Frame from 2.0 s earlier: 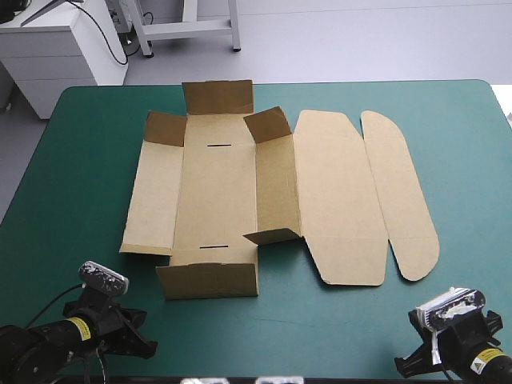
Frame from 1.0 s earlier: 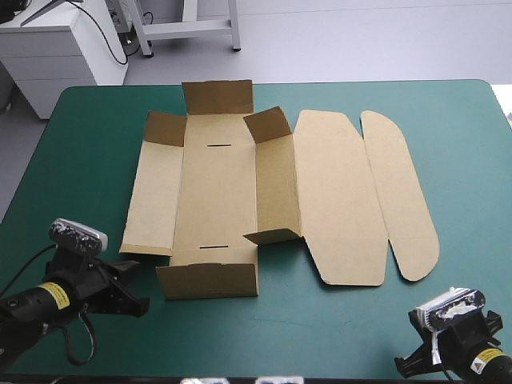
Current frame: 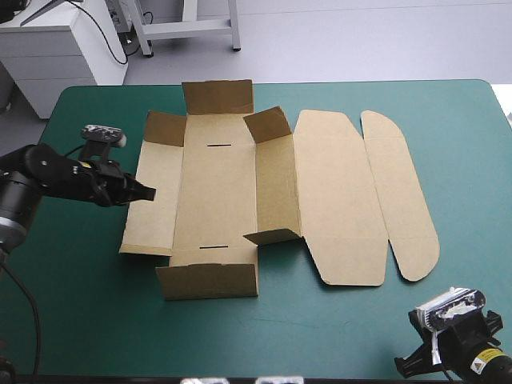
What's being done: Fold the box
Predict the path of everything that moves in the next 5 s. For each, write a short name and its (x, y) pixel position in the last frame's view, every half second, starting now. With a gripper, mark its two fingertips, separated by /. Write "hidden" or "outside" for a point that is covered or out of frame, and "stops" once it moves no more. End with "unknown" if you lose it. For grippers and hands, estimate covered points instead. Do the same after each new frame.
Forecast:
brown cardboard box: (276, 194) (276, 194) (276, 194) (276, 194) (276, 194) (278, 193) (286, 194) (322, 195) (297, 232) (295, 247) (300, 252)
left gripper: (134, 182)/(136, 187) (109, 188)/(110, 193) (101, 193)/(101, 198) (130, 201)/(110, 214) (161, 206)/(145, 211) (159, 208)/(154, 213) (166, 202)/(163, 206) (198, 158)/(194, 162) (230, 143)/(228, 140) (247, 146)/(246, 140) (244, 160)/(243, 154)

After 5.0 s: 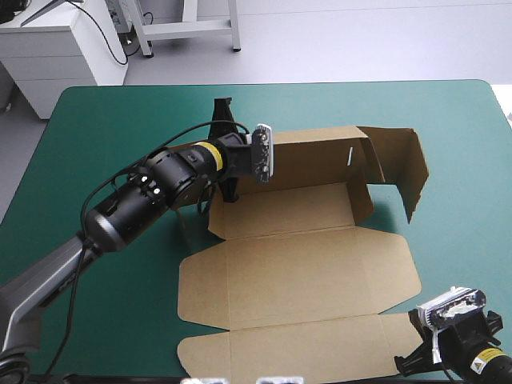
brown cardboard box: (300, 252) (286, 262) (283, 261) (280, 261) (278, 261) (278, 261) (275, 262) (272, 263) stops
left gripper: (244, 160)/(243, 154) (244, 167)/(249, 158) (243, 167)/(248, 158) (243, 166)/(248, 157) (242, 166)/(247, 157) (242, 166)/(247, 157) (241, 166)/(245, 157) stops
right gripper: (410, 315)/(414, 311) (403, 292)/(407, 288) (395, 237)/(399, 232) (388, 181)/(391, 176) (379, 145)/(383, 140) (370, 138)/(373, 135) (359, 157)/(362, 154) (353, 182)/(356, 178) (349, 198)/(352, 192) (339, 217)/(348, 206) (333, 221)/(346, 208)

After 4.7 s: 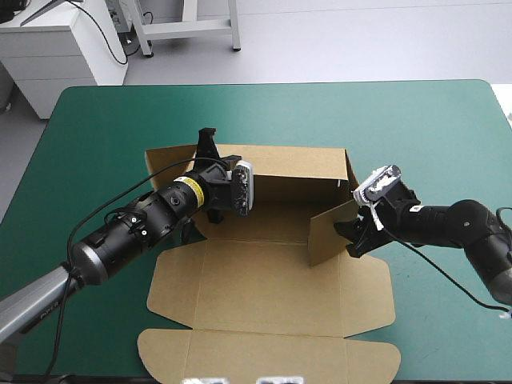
brown cardboard box: (269, 264) (269, 264) (269, 264) (270, 264) (280, 269) (298, 277) (298, 277) (298, 278) (298, 278) (292, 275) (288, 263)
left gripper: (238, 167)/(242, 158) (240, 170)/(244, 161) (242, 173)/(246, 163) (244, 180)/(246, 163) (251, 207)/(251, 168) (252, 224)/(254, 176) (226, 218)/(221, 172) (188, 192)/(173, 155) (112, 162)/(109, 147) (90, 168)/(93, 160) (90, 173)/(94, 167)
right gripper: (334, 227)/(346, 213) (332, 218)/(346, 205) (331, 209)/(346, 199) (339, 203)/(347, 198) (343, 199)/(349, 196) (347, 197)/(352, 194) (347, 197)/(353, 194) (347, 197)/(353, 194) (347, 197)/(353, 194) (350, 200)/(356, 197) (343, 183)/(349, 182)

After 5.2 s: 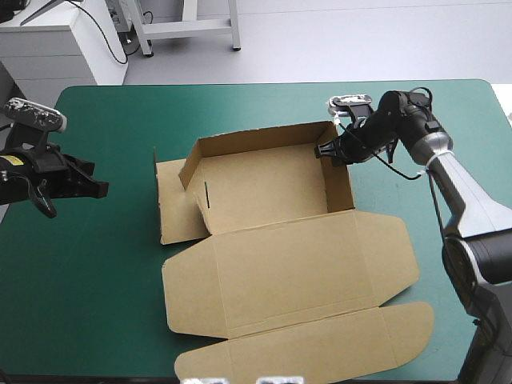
brown cardboard box: (288, 253) (293, 253) (287, 256) (287, 256) (287, 256) (292, 258) (305, 264) (308, 233) (316, 205) stops
left gripper: (90, 172)/(94, 166) (91, 170)/(95, 164) (91, 170)/(95, 164) (91, 170)/(95, 164) (92, 173)/(96, 166) (93, 173)/(97, 167) (95, 172)/(99, 166) (89, 173)/(92, 167) (83, 171)/(85, 174) (153, 165)/(154, 160) (180, 147)/(180, 142)
right gripper: (334, 166)/(341, 164) (330, 170)/(337, 168) (325, 172)/(354, 166) (332, 159)/(362, 153) (333, 184)/(365, 175) (329, 188)/(353, 182) (337, 189)/(345, 185) (356, 154)/(363, 151) (389, 126)/(397, 125) stops

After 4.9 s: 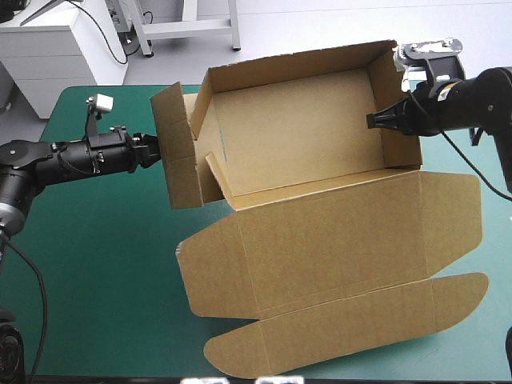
brown cardboard box: (318, 204) (310, 195) (313, 194) (314, 193) (313, 190) (307, 186) (305, 184) (299, 206) (291, 230) (287, 241) (283, 252)
left gripper: (176, 147)/(176, 143) (209, 141)/(209, 136) (215, 133)/(215, 128) (228, 135)/(228, 129) (238, 134)/(238, 128) (239, 131)/(230, 130) (230, 132)/(216, 136) (221, 145)/(213, 146) (218, 160)/(211, 161) (218, 171)/(211, 171) (218, 181)/(212, 181)
right gripper: (393, 124)/(400, 122) (384, 120)/(391, 118) (385, 119)/(392, 118) (386, 119)/(393, 117) (385, 118)/(392, 116) (381, 116)/(389, 115) (381, 116)/(388, 116) (368, 135)/(375, 134) (353, 156)/(360, 155) (346, 169)/(352, 168) (338, 182)/(345, 180)

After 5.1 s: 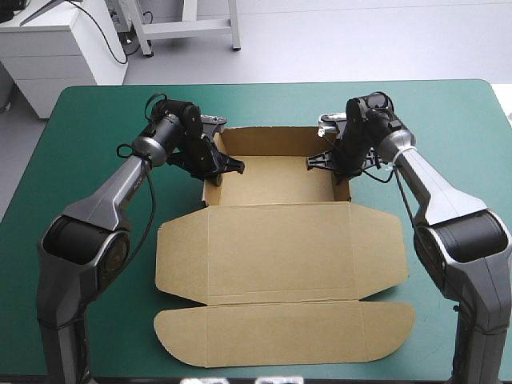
brown cardboard box: (282, 253) (280, 254) (279, 253) (279, 253) (279, 253) (279, 253) (279, 253) (287, 253) (346, 232) (402, 223) (450, 228)
left gripper: (218, 182)/(212, 182) (238, 183)/(205, 178) (227, 169)/(195, 166) (195, 145)/(170, 142) (151, 160)/(135, 154) (115, 248)/(103, 243) (102, 289)/(96, 284) (102, 291)/(96, 286) (102, 291)/(97, 286) (103, 292)/(98, 288) (105, 295)/(99, 290)
right gripper: (338, 183)/(344, 182) (314, 187)/(352, 179) (319, 174)/(356, 167) (329, 157)/(364, 151) (332, 155)/(367, 149) (328, 162)/(362, 156) (324, 178)/(352, 172) (333, 173)/(342, 171) (399, 157)/(405, 155) outside outside

